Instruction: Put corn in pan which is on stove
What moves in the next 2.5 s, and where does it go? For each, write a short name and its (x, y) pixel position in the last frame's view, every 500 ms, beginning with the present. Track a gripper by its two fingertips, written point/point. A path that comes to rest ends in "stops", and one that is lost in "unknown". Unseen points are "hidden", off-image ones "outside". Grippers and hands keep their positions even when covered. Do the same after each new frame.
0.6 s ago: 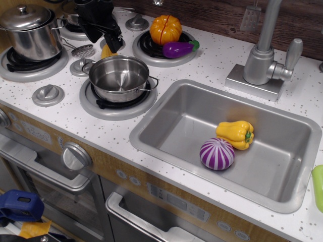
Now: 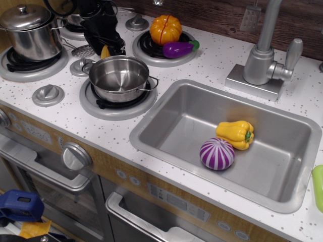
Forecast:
yellow toy corn: (108, 54) (107, 52) (104, 40) (106, 36) (111, 55) (116, 70)
black robot gripper: (99, 55)/(117, 62) (100, 53)/(115, 59) (98, 41)/(113, 48) (99, 37)/(115, 45) (103, 55)/(122, 63) (107, 70)/(127, 77)

